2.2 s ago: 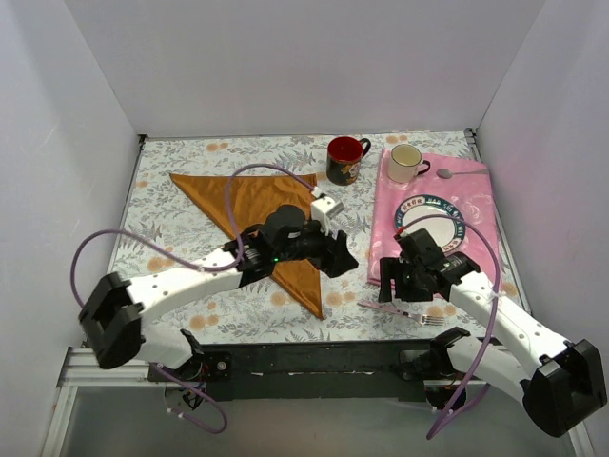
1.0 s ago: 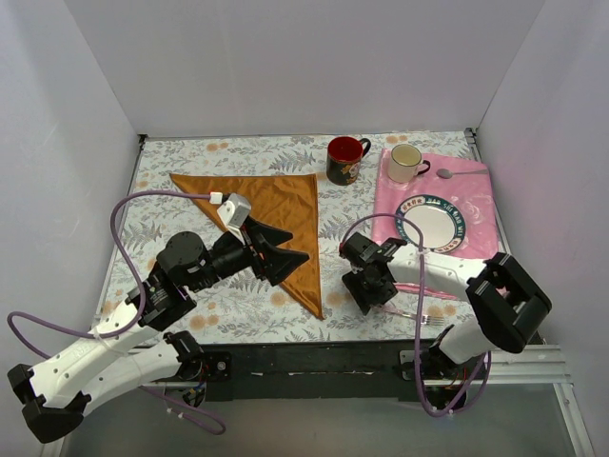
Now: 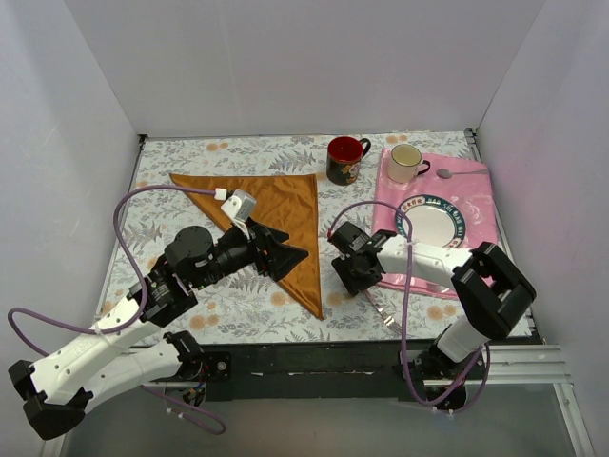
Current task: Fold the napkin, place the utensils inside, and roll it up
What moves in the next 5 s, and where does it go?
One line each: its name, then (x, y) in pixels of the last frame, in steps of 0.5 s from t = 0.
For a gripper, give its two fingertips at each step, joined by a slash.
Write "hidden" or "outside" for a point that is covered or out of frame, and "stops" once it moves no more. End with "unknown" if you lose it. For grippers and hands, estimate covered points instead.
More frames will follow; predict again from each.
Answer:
fork with pink handle: (378, 307) (379, 308) (376, 308) (367, 297) (349, 269) (344, 272) (334, 269) (319, 265) (316, 264) (304, 253) (269, 228)
robot's left gripper: (289, 234)/(308, 249) (287, 232)/(309, 246) (282, 229)/(308, 238) (252, 223)/(278, 214) (275, 243)/(285, 234) (301, 275)/(311, 272) (320, 286)/(326, 285) (330, 295)/(333, 294) (331, 300)/(333, 300) (326, 290)/(328, 290) (266, 228)/(269, 225)
robot's right gripper: (352, 293)/(365, 286) (356, 296)/(367, 291) (365, 302)/(372, 299) (352, 279)/(352, 279) (331, 263)/(331, 263) (328, 274)/(328, 274) (331, 288)/(331, 288) (334, 296)/(334, 296) (334, 295)/(334, 295) (333, 281)/(336, 254) (355, 230)/(384, 210)

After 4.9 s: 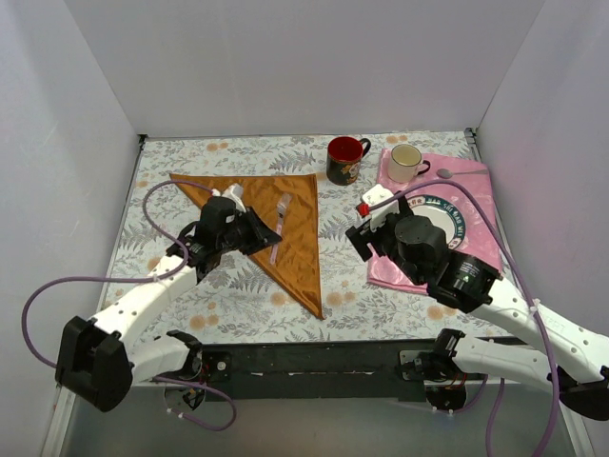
fork with pink handle: (280, 228) (237, 227) (237, 224) (240, 221) (246, 224) (247, 223) (247, 223) (247, 222) (247, 220) (247, 212) (250, 211)
robot's left gripper: (279, 239)/(281, 237) (246, 233)/(247, 230) (245, 231)/(247, 228) (248, 229)/(250, 225) (245, 237)/(255, 218) (223, 200)/(236, 175) (225, 215)/(239, 203) (226, 214)/(234, 207) (229, 210)/(230, 209) (222, 193)/(224, 191) (227, 191)/(228, 190)
robot's right gripper: (353, 229)/(381, 208) (355, 246)/(381, 226) (353, 263)/(377, 242) (350, 265)/(373, 245) (346, 267)/(369, 246) (308, 235)/(326, 222) (290, 218)/(304, 212) (299, 223)/(313, 218) (286, 222)/(302, 214) (264, 220)/(274, 213) (256, 224)/(261, 220)

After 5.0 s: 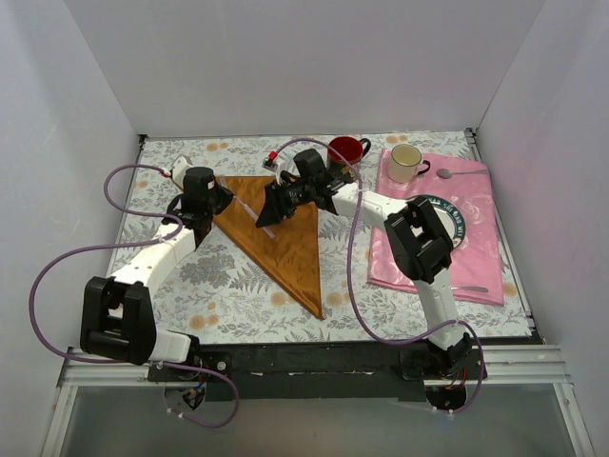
fork with pink handle: (250, 211) (248, 207) (239, 221) (245, 223) (245, 225) (245, 228) (244, 231) stops
robot's left gripper: (227, 191)/(228, 190) (200, 200)/(223, 174) (160, 201)/(182, 169) (160, 203)/(182, 171) (161, 203)/(183, 172) (162, 203)/(184, 172) (162, 202)/(185, 171) (163, 202)/(185, 171) (163, 202)/(186, 171) (166, 202)/(188, 171) (153, 209)/(168, 177)
robot's right gripper: (256, 225)/(260, 221) (256, 222)/(256, 221) (251, 238)/(251, 238) (257, 239)/(257, 238) (256, 241)/(256, 241) (254, 243)/(257, 240) (254, 242)/(255, 241) (254, 243)/(255, 242) (252, 245)/(253, 244) (252, 246)/(254, 245) (248, 233)/(260, 224)

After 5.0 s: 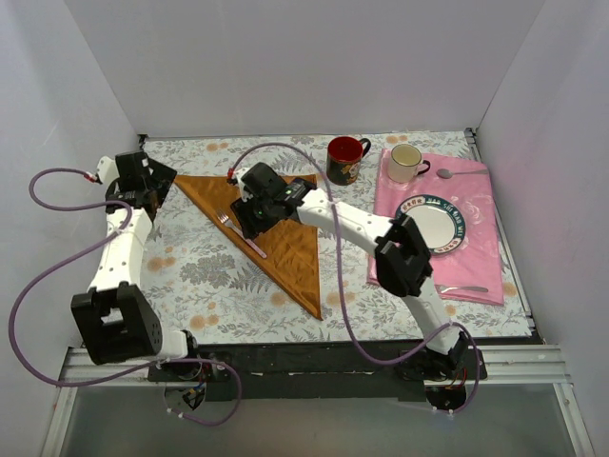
robot's left gripper: (152, 207)/(167, 175) (167, 211)/(177, 190) (166, 188)/(173, 176) (170, 183)/(175, 175) (172, 178)/(176, 173) (185, 179)/(186, 177) (202, 176)/(203, 174) (229, 185)/(230, 184) (245, 204)/(246, 203) (247, 220)/(248, 218) (248, 232)/(250, 231)
robot's right gripper: (246, 235)/(258, 226) (305, 238)/(318, 229) (312, 242)/(325, 233) (316, 243)/(329, 234) (316, 243)/(329, 234) (315, 243)/(328, 234) (325, 255)/(338, 245) (330, 259)/(343, 250) (331, 260)/(345, 251) (333, 264)/(347, 255) (333, 264)/(347, 255)

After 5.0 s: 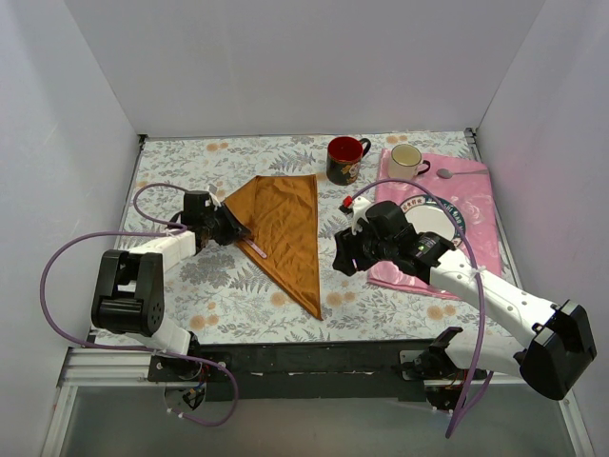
orange cloth napkin: (276, 230) (276, 230) (276, 230) (276, 230) (276, 230) (276, 230) (276, 230) (276, 230) (275, 229) (273, 225) (269, 218)
robot's left gripper: (248, 232)/(250, 231) (243, 234)/(258, 223) (250, 223)/(256, 217) (253, 246)/(258, 241) (281, 237)/(292, 236) (315, 309)/(321, 316) (316, 306)/(324, 315) (314, 309)/(325, 321) (316, 310)/(320, 315) (296, 257)/(298, 258) (248, 213)/(249, 212)
robot's right gripper: (333, 264)/(347, 255) (333, 265)/(347, 256) (329, 266)/(343, 256) (328, 265)/(342, 256) (349, 255)/(367, 248) (387, 240)/(408, 237) (386, 241)/(406, 238) (385, 243)/(405, 240) (384, 244)/(404, 240) (381, 245)/(401, 241) (379, 245)/(398, 241)

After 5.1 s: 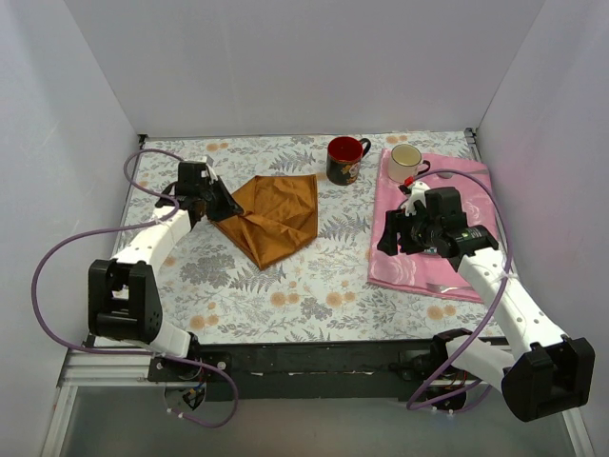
robot's left gripper: (241, 210)/(243, 209) (226, 200)/(227, 198) (217, 201)/(219, 200) (212, 208)/(220, 199) (209, 201)/(221, 189) (224, 207)/(233, 197) (221, 209)/(229, 199) (212, 207)/(226, 192) (208, 198)/(222, 186) (215, 206)/(222, 201) (212, 201)/(222, 194)
robot's right gripper: (378, 245)/(397, 242) (376, 246)/(395, 242) (374, 247)/(393, 243) (346, 243)/(363, 239) (297, 198)/(308, 196) (285, 193)/(295, 191) (288, 203)/(298, 200) (292, 209)/(302, 206) (289, 204)/(299, 200) (288, 202)/(298, 198) (289, 208)/(299, 204)

